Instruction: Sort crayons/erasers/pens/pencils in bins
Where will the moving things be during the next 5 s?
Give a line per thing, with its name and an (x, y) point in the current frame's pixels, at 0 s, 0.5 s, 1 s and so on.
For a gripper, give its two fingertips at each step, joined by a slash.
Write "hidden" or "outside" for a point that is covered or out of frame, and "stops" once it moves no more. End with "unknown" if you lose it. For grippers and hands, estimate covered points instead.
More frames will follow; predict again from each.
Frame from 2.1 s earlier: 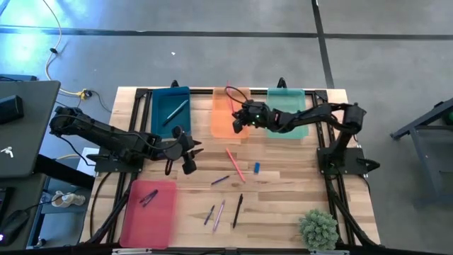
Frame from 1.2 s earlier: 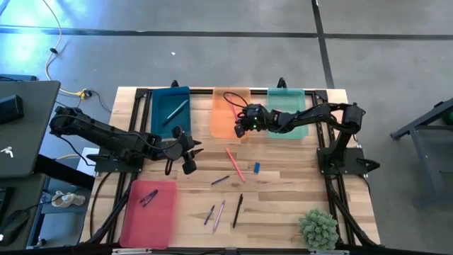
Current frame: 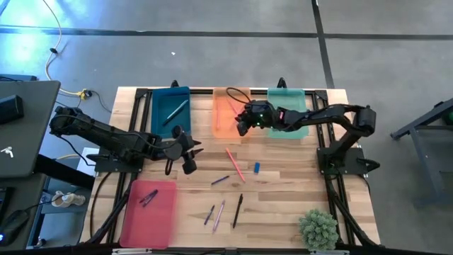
robot's left gripper: (201, 144)/(203, 149) (206, 146)/(208, 154) (215, 147)/(216, 156) (219, 166)/(220, 174) (217, 171)/(219, 179) (218, 173)/(220, 181) (218, 175)/(220, 183) (217, 176)/(219, 183) (216, 177)/(216, 179) stops
robot's right gripper: (235, 119)/(237, 117) (242, 127)/(244, 124) (252, 125)/(254, 122) (255, 126)/(258, 123) stops

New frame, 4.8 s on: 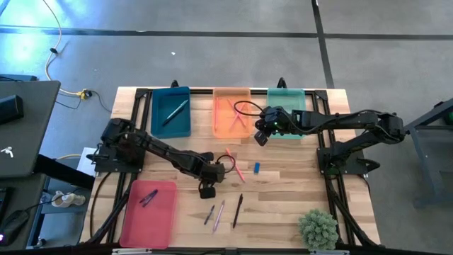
purple crayon: hidden hidden (201, 176) hidden hidden hidden hidden (156, 200) stops
robot's left gripper: (215, 178)/(215, 178) (211, 177)/(211, 177) (185, 179)/(185, 179) (161, 193)/(161, 193) (152, 201)/(152, 201) (151, 200)/(153, 203) (157, 190)/(159, 195) (169, 163)/(172, 168) (176, 151)/(178, 156) (186, 156)/(188, 161) (193, 145)/(195, 149)
robot's right gripper: (256, 126)/(258, 123) (256, 127)/(258, 124) (256, 127)/(258, 124) (256, 127)/(258, 124) (255, 129)/(257, 126) (254, 134)/(256, 131) (253, 139)/(255, 135) (251, 146)/(253, 142) (252, 147)/(255, 141) (252, 150)/(256, 144) (247, 150)/(250, 144)

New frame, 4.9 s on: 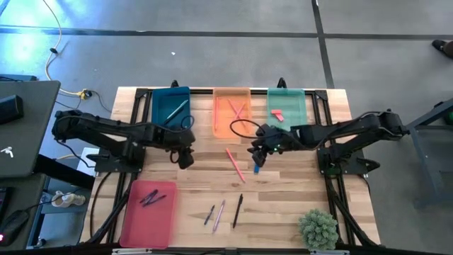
robot's right gripper: (247, 150)/(251, 145) (254, 150)/(260, 146) (258, 161)/(266, 159) (253, 167)/(261, 166) (254, 168)/(261, 167) (254, 169)/(262, 168) (260, 169)/(262, 168) (259, 169)/(262, 168) (257, 158)/(259, 157) (268, 127)/(271, 126) (286, 104)/(289, 104)

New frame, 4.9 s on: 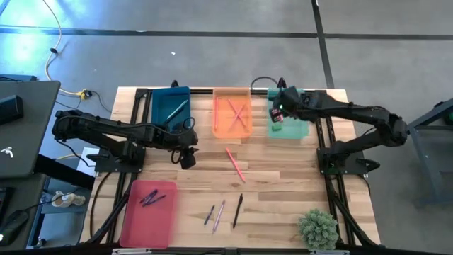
robot's left gripper: (197, 145)/(198, 149) (197, 147)/(198, 151) (197, 147)/(198, 151) (197, 147)/(198, 151) (197, 146)/(199, 151) (197, 143)/(199, 147) (204, 141)/(204, 146) (211, 142)/(211, 147) (213, 129)/(213, 136) (220, 121)/(220, 129) (226, 146)/(223, 153)
robot's right gripper: (283, 107)/(286, 106) (288, 113)/(291, 112) (285, 121)/(287, 120) (284, 124)/(286, 123) (282, 124)/(287, 123) (282, 119)/(288, 116) (278, 122)/(283, 119) (275, 128)/(280, 124) stops

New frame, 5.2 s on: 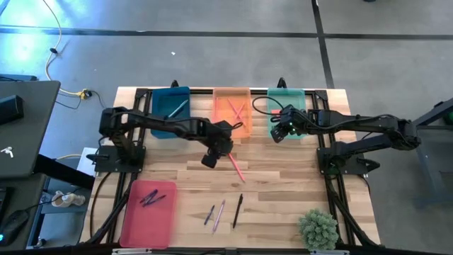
pink pencil: (236, 165) (236, 165) (236, 165) (236, 165) (238, 164) (242, 161) (243, 160) (245, 166) (247, 159) (232, 114) (227, 104)
robot's left gripper: (229, 148)/(226, 155) (231, 151)/(228, 157) (230, 148)/(227, 154) (229, 148)/(226, 154) (228, 150)/(225, 156) (225, 155)/(225, 156) (226, 157)/(225, 157) (227, 162)/(227, 163) (229, 157)/(229, 158) (223, 124)/(224, 125) (214, 116)/(215, 117)

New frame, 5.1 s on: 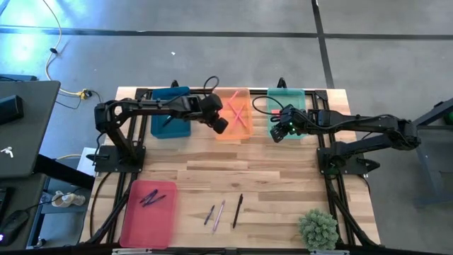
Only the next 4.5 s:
pink pencil: (227, 104) (230, 105) (228, 115) stops
robot's left gripper: (216, 117)/(217, 117) (218, 118)/(219, 119) (219, 116)/(222, 119) (217, 116)/(219, 119) (208, 148)/(209, 152) (198, 177)/(198, 182) (192, 182)/(193, 187) (187, 176)/(188, 180) (188, 173)/(189, 177) (189, 171)/(190, 176)
robot's right gripper: (274, 127)/(280, 123) (274, 127)/(280, 123) (274, 127)/(280, 123) (266, 132)/(270, 127) (257, 148)/(259, 141) (249, 160)/(250, 152) (248, 174)/(246, 165) (244, 187)/(239, 181) (242, 197)/(236, 191) (245, 201)/(238, 196)

